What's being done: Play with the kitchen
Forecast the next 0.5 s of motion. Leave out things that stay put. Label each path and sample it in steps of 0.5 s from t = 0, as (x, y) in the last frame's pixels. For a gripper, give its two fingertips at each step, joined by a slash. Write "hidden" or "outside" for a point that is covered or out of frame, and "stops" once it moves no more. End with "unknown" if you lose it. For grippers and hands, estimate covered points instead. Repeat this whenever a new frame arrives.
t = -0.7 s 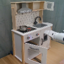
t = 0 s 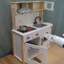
gripper: (45, 35)/(50, 37) (44, 36)/(49, 37)

